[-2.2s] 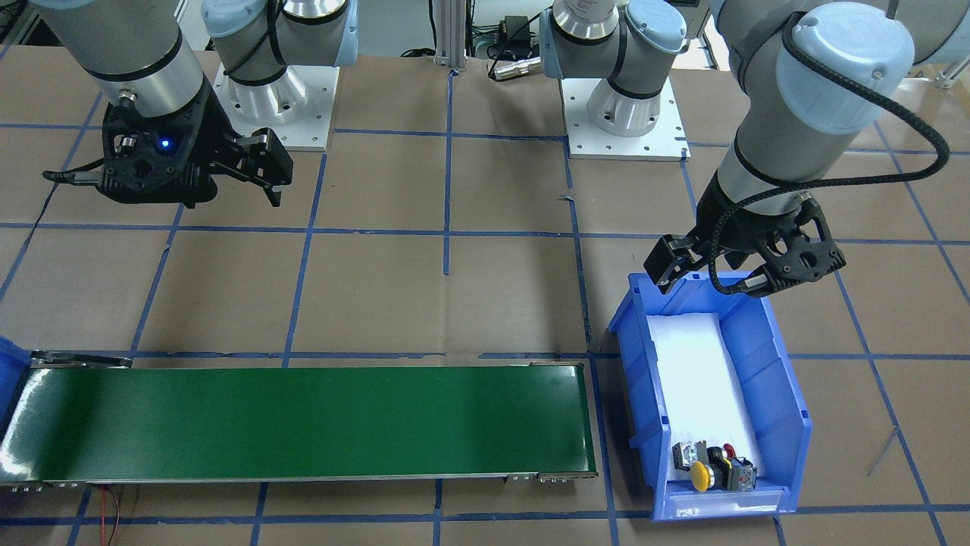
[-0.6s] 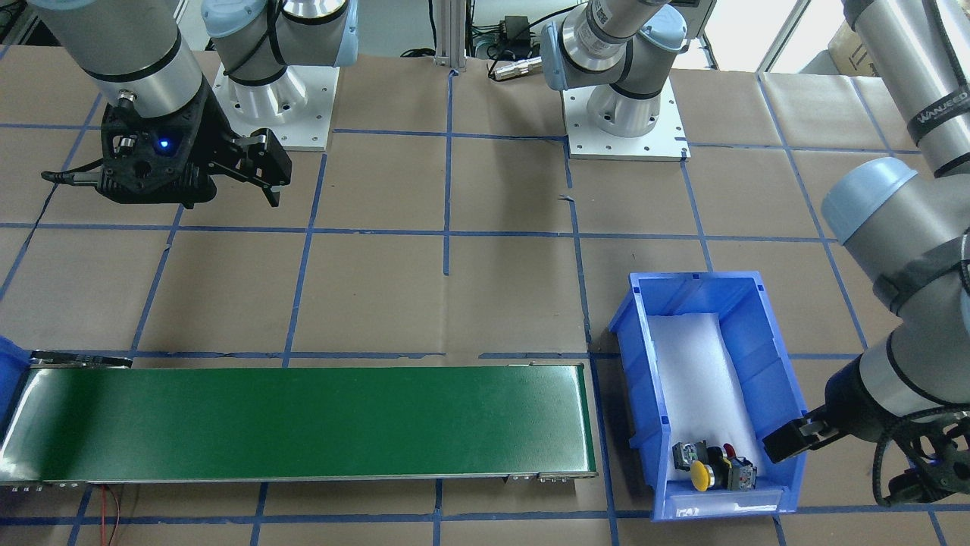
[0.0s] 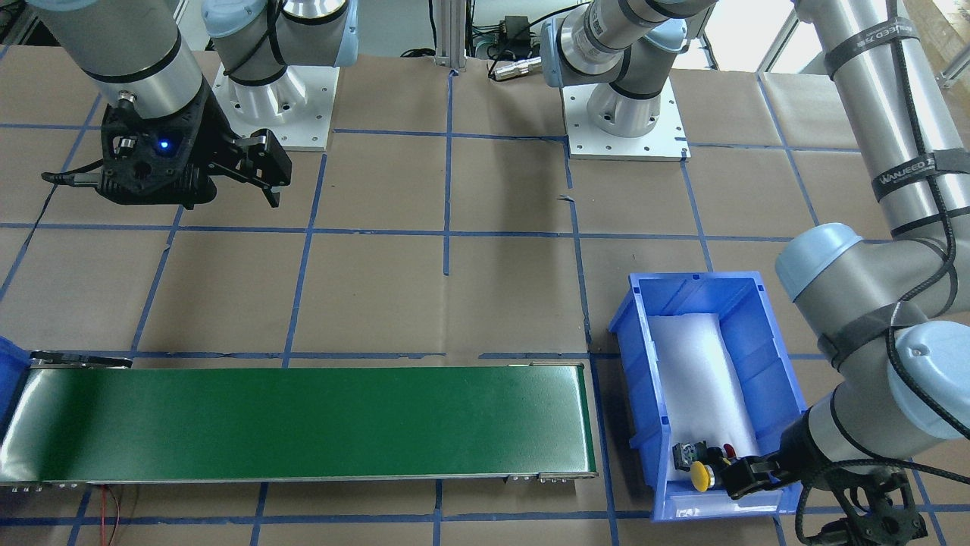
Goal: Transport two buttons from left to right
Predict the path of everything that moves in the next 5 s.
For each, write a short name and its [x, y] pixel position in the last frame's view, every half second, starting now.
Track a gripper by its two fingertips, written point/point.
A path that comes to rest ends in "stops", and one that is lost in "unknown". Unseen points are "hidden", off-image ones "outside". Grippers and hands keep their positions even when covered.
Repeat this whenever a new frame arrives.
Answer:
yellow push button: [723, 475] [723, 475] [723, 475] hidden hidden hidden hidden [723, 475] [723, 473] [715, 454] [706, 433]
robot's left gripper: [799, 477]/[734, 490] [777, 483]/[713, 488] [761, 482]/[699, 487] [753, 476]/[693, 480] [757, 476]/[697, 480] [761, 475]/[701, 479] [758, 473]/[699, 477] [754, 472]/[695, 476] [750, 473]/[694, 477] [763, 469]/[711, 472] [760, 431]/[702, 437]

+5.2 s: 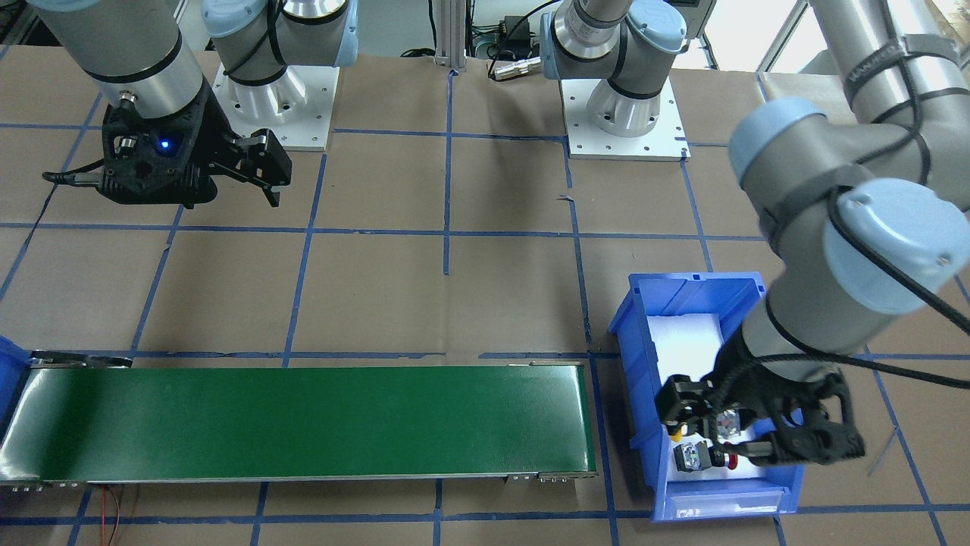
yellow push button: [703, 426] [648, 431] [592, 435] [547, 438] [538, 436] [529, 434] [519, 434] [510, 434] [500, 434] [493, 434] [483, 434]
robot's left gripper: [719, 421]/[657, 425] [618, 425]/[559, 430] [582, 440]/[520, 446] [596, 433]/[526, 440] [738, 463]/[671, 470] [790, 463]/[729, 470] [759, 455]/[703, 463] [745, 450]/[690, 460] [740, 453]/[686, 463] [734, 455]/[685, 464] [731, 455]/[682, 464]

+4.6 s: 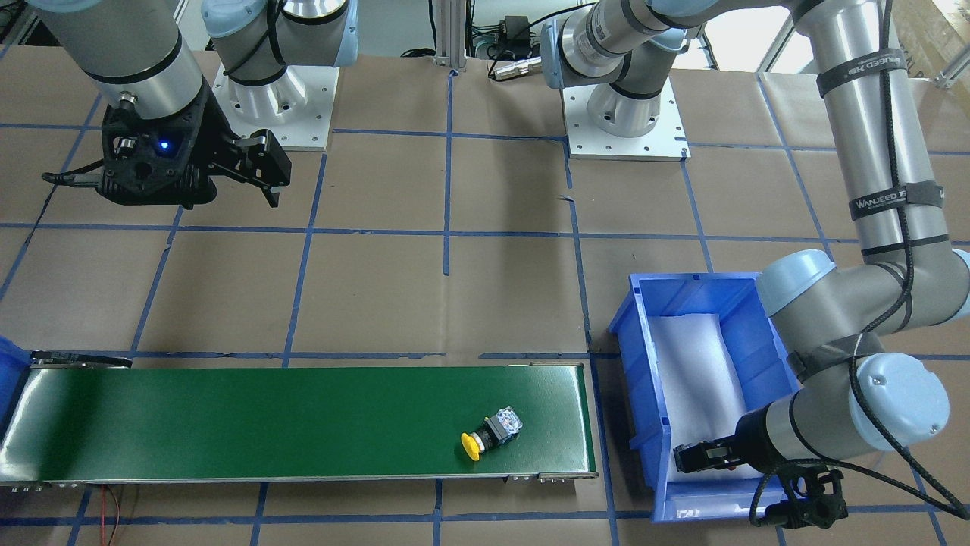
yellow push button: [491, 434] [480, 434] [472, 434] [464, 434] [452, 434] [443, 434] [434, 435] [426, 435] [417, 435] [409, 435] [398, 435]
red push button: [706, 457] [706, 457] [706, 457] [706, 457] [700, 455] [702, 456] [706, 457] [710, 458] [725, 458] [738, 458] [714, 465]
robot's left gripper: [733, 454]/[684, 464] [731, 455]/[682, 464] [737, 458]/[687, 467] [735, 455]/[684, 464] [727, 453]/[675, 461] [718, 449]/[667, 455] [718, 451]/[673, 457] [730, 454]/[685, 461] [753, 454]/[707, 461] [760, 454]/[714, 461] [729, 464]/[681, 468]
robot's right gripper: [275, 203]/[197, 205] [275, 203]/[197, 205] [275, 203]/[197, 205] [275, 203]/[197, 205] [275, 203]/[197, 205] [277, 212]/[200, 213] [284, 247]/[213, 238] [292, 276]/[234, 249] [334, 327]/[285, 292] [373, 401]/[328, 365] [389, 435]/[342, 398]

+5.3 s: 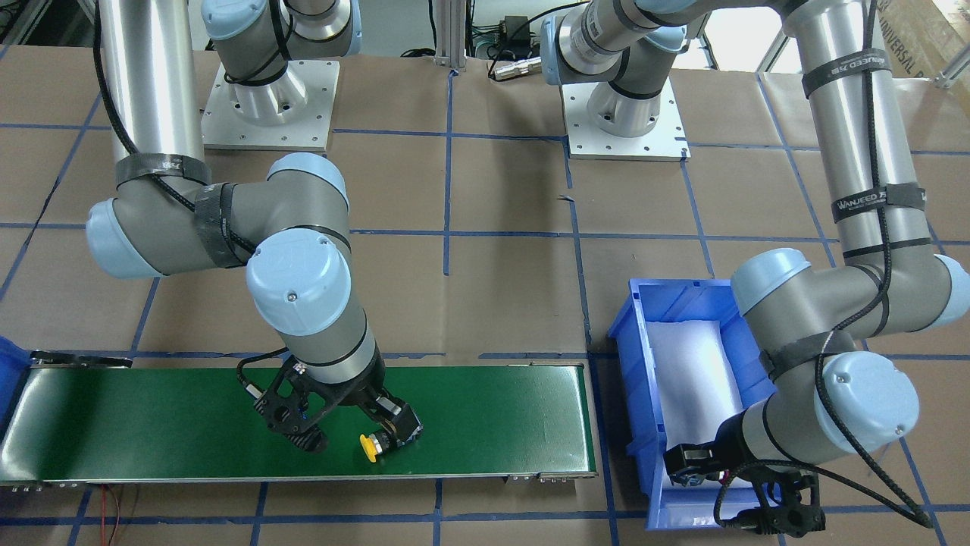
yellow push button: [391, 435] [381, 437] [371, 438] [361, 438] [331, 437] [266, 432] [202, 428] hidden hidden hidden hidden
red push button: [699, 469] [716, 467] [731, 464] [677, 436] [629, 424] [591, 437] [554, 451] [531, 458] [520, 461] [508, 460] [498, 460]
robot's left gripper: [722, 467]/[674, 470] [746, 466]/[698, 471] [758, 459]/[708, 464] [750, 414]/[692, 419] [647, 425]/[588, 430] [595, 444]/[539, 451] [592, 437]/[527, 447] [613, 436]/[547, 449] [682, 443]/[614, 457] [735, 422]/[658, 426] [737, 414]/[660, 418]
robot's right gripper: [398, 432]/[352, 395] [402, 432]/[355, 395] [395, 436]/[348, 402] [378, 454]/[330, 424] [360, 452]/[338, 438] [334, 451]/[313, 442] [230, 448]/[203, 446] [65, 417]/[35, 417] outside outside outside

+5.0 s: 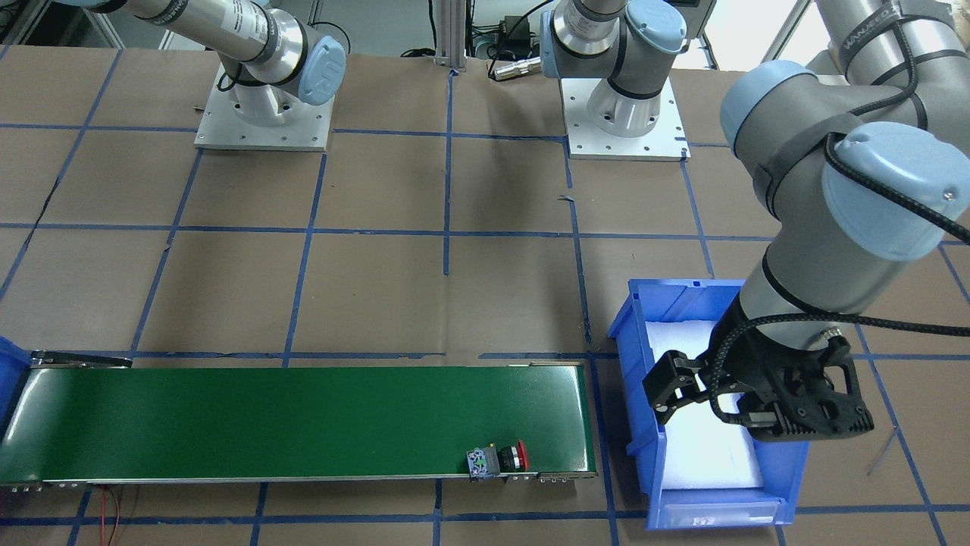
red push button: [497, 460] [485, 460] [474, 460] [465, 460] [455, 461] [444, 461] [433, 461] [422, 461] [411, 461] [399, 461] [389, 461]
robot's right gripper: outside outside outside outside outside outside outside outside [116, 405]/[29, 428] [276, 409]/[203, 443] [353, 441]/[283, 458]

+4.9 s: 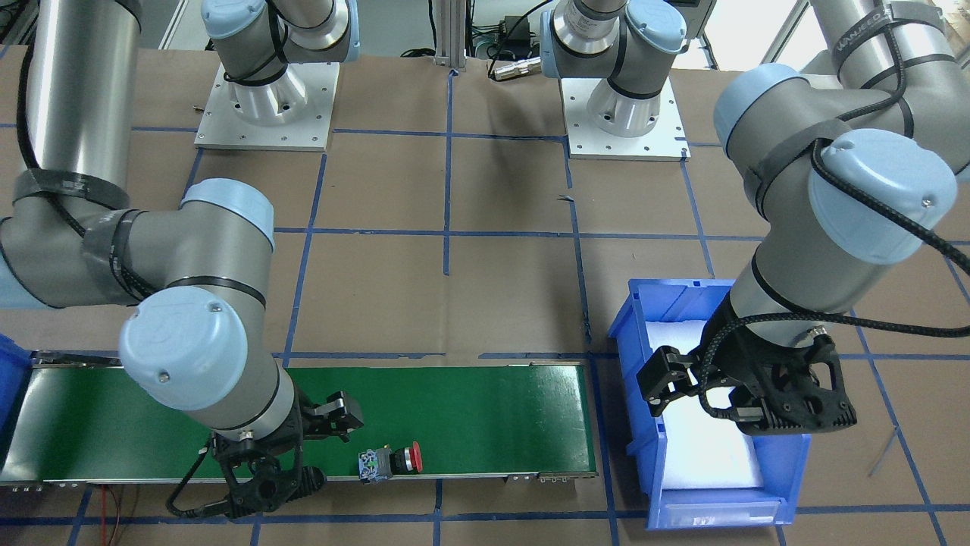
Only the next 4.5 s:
red push button: [391, 461] [381, 461] [371, 461] [362, 459] [356, 456] [350, 453] [319, 450] hidden hidden hidden
robot's right gripper: [342, 434]/[273, 457] [365, 462]/[296, 466] [373, 475]/[306, 473] [378, 473]/[312, 471] [376, 471]/[312, 471] [359, 472]/[320, 474] [330, 470]/[296, 473] [223, 469]/[185, 476] outside outside

